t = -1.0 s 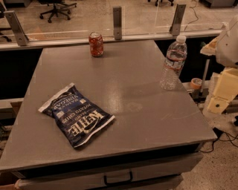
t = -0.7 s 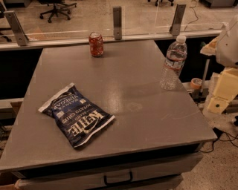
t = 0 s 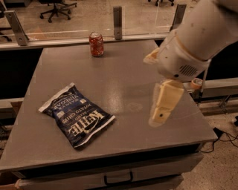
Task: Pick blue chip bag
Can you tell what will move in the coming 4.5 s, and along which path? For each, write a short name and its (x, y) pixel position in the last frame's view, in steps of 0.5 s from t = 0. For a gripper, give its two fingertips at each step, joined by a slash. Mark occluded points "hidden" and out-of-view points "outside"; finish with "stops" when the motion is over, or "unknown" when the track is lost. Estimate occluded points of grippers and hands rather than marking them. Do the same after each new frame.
blue chip bag: (76, 114) (76, 114) (76, 114) (76, 114) (76, 114) (75, 114) (74, 113) (70, 104) (70, 85) (68, 71)
robot gripper: (154, 124)/(144, 60) (117, 127)/(108, 63) (112, 125)/(105, 63) (92, 126)/(90, 70) (73, 127)/(76, 76) (69, 129)/(78, 86) (65, 125)/(75, 96) (64, 110)/(71, 95) (66, 85)/(69, 78) (67, 71)/(70, 64)

